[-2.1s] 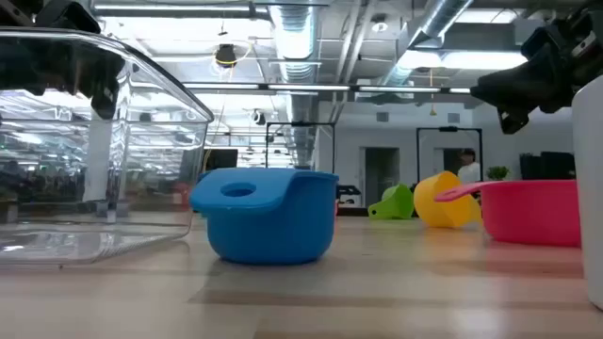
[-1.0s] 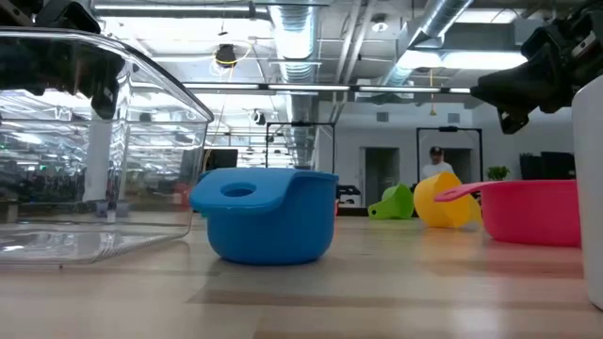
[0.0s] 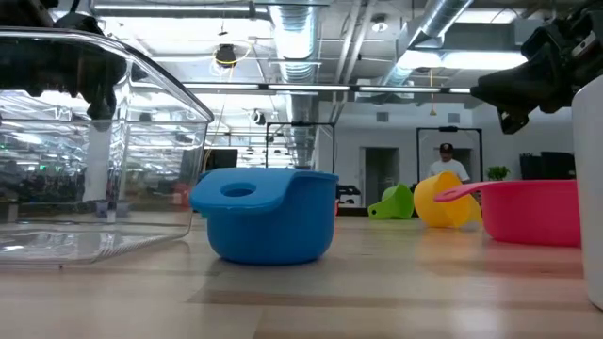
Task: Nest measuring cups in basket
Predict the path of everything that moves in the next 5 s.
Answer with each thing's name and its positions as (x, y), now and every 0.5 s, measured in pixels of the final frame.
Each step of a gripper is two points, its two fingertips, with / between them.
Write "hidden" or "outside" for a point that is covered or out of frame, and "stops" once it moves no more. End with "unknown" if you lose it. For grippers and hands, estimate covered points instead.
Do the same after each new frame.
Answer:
pink measuring cup: (529, 212) (529, 212) (529, 212) (529, 212) (529, 212) (529, 212) (529, 212) (529, 212) (520, 211) (462, 189) (383, 122)
robot's left gripper: (147, 71)/(143, 65) (155, 77)/(153, 71) (162, 86)/(162, 80) (162, 91)/(163, 86) stops
robot's right gripper: (480, 87)/(472, 97) (478, 83)/(470, 93) (478, 64)/(470, 77) outside outside (486, 70)/(485, 82) (512, 125)/(504, 132) (507, 183)/(500, 183) (510, 222)/(503, 220) (462, 212)/(462, 212) (337, 102)/(337, 103)

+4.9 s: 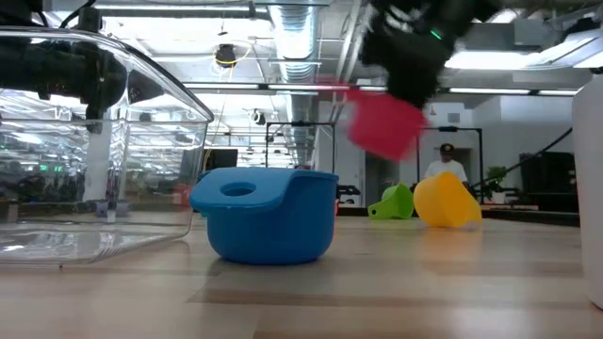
pink measuring cup: (383, 122) hidden hidden hidden (67, 49) (76, 70) (59, 95) (62, 111) (69, 147) (75, 183) (79, 196)
robot's left gripper: (163, 93)/(163, 88) (163, 95)/(164, 91) (163, 96)/(164, 91) (164, 99)/(165, 96) (165, 106)/(166, 102) stops
robot's right gripper: (369, 135)/(369, 136) outside outside (114, 13)/(114, 14) (96, 77)/(97, 78) (128, 106)/(128, 107) (94, 126)/(95, 126) (110, 142)/(111, 143) (111, 142)/(129, 154) (108, 140)/(135, 158) (132, 61)/(149, 77)

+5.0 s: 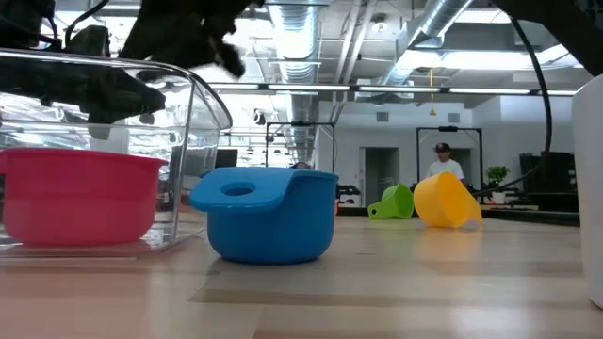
pink measuring cup: (79, 196) (79, 196) (79, 196) (79, 196) (71, 196) (66, 196) stops
robot's left gripper: (166, 106)/(166, 103) (166, 114)/(166, 110) (185, 118)/(185, 118) (201, 152)/(201, 152) (187, 156)/(187, 156) (210, 148)/(210, 148) (137, 152)/(137, 152) (113, 105)/(113, 105) (112, 66)/(112, 66) (113, 65)/(113, 65) (115, 70)/(115, 70)
robot's right gripper: (132, 61)/(149, 77) outside outside outside outside outside (357, 18)/(362, 19) (368, 90)/(372, 90) (314, 117)/(316, 122) (285, 144)/(288, 150) (260, 150)/(265, 161)

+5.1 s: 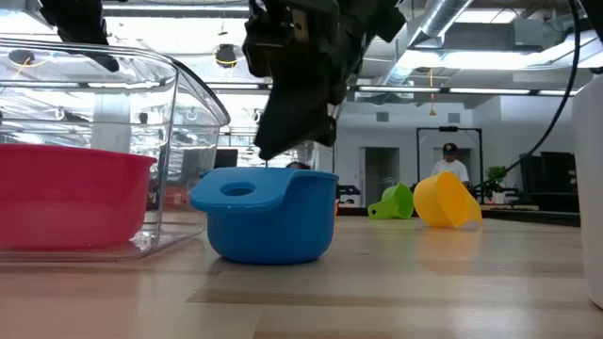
blue measuring cup: (267, 214) (267, 214) (267, 214) (267, 214) (276, 214) (322, 215) (326, 186) (340, 87) hidden hidden hidden
robot's right gripper: (256, 141)/(262, 155) (271, 121)/(276, 152) (301, 160)/(307, 180) (302, 156)/(308, 178) (280, 186)/(292, 205) (278, 211)/(293, 230) (303, 227)/(305, 228) (345, 126)/(346, 126) outside outside outside

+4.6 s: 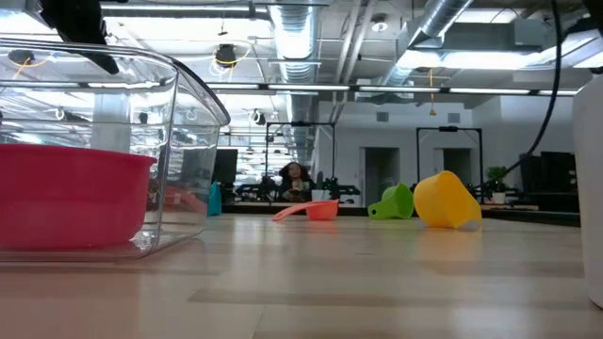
blue measuring cup: hidden hidden (69, 21) (66, 40) (64, 41) (61, 45) (53, 46) (52, 50) (53, 85) (53, 136) (53, 183)
robot's right gripper: outside (148, 22)/(149, 22) (112, 49)/(113, 50) (125, 72)/(126, 73) (120, 69)/(126, 74) (112, 63)/(131, 78) (92, 45)/(118, 66) (94, 46)/(122, 70) (94, 45)/(118, 66) (78, 31)/(103, 53) (93, 42)/(117, 61)

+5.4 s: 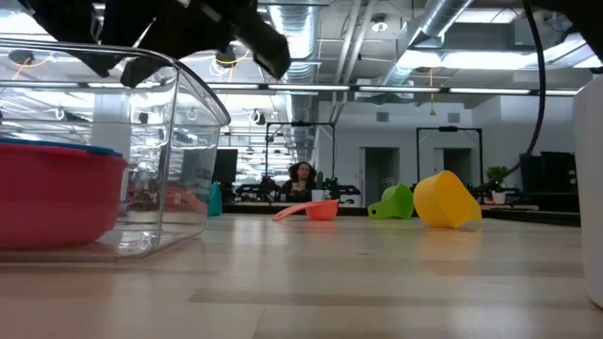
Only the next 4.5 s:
robot's left gripper: (105, 78)/(105, 78) (92, 76)/(92, 76) (156, 38)/(156, 38) (155, 52)/(155, 52) (92, 38)/(92, 38) (83, 112)/(83, 112) (69, 177)/(69, 177) outside outside outside
robot's right gripper: (112, 60)/(133, 79) outside outside (423, 70)/(432, 68) (417, 77)/(423, 87) (399, 54)/(400, 65) (398, 57)/(399, 69) (400, 63)/(401, 74) stops

